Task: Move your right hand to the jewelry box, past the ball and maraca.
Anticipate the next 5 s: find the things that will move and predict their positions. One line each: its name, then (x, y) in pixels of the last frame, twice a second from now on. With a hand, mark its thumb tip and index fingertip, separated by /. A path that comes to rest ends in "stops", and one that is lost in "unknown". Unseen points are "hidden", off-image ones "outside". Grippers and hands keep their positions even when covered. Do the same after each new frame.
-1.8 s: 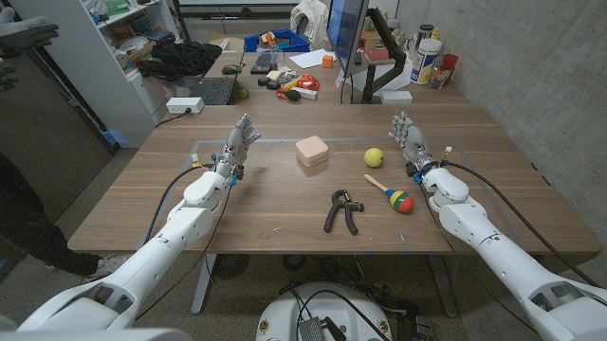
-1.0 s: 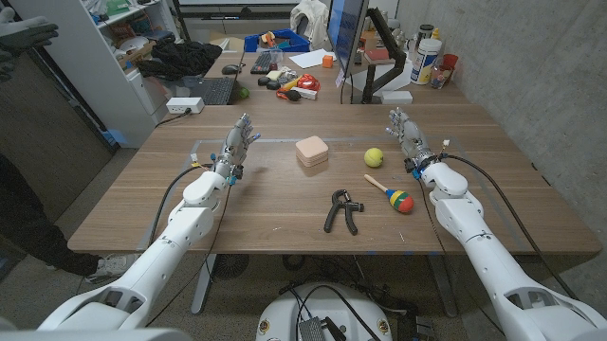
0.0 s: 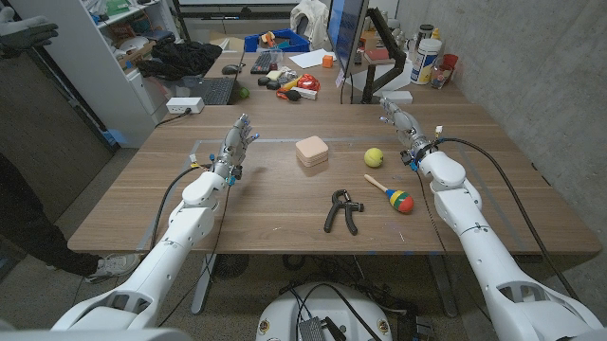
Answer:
right robot hand: (381, 118)/(382, 100) (378, 114)/(377, 97) (376, 109)/(372, 93) (371, 106)/(366, 90) (366, 102)/(359, 88) (356, 99)/(353, 88) (345, 97)/(345, 87) (338, 100)/(336, 88) (332, 104)/(330, 92) (326, 108)/(324, 96) (322, 114)/(319, 101)

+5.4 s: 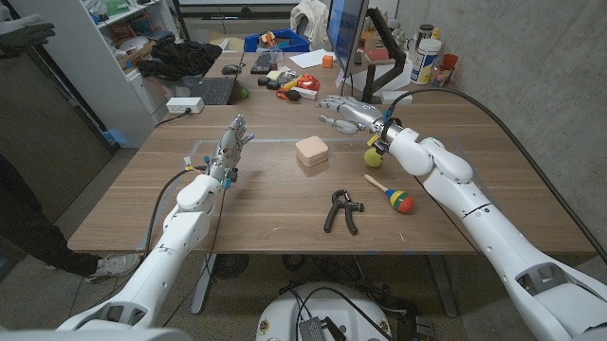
right robot hand: (319, 117)/(317, 105) (317, 122)/(314, 109) (314, 125)/(312, 113) (313, 129)/(311, 116) (312, 132)/(310, 119) (312, 133)/(309, 122) (310, 135)/(307, 124) (309, 137)/(306, 126) (308, 139)/(305, 129) (307, 141)/(304, 132) (306, 142)/(302, 134)

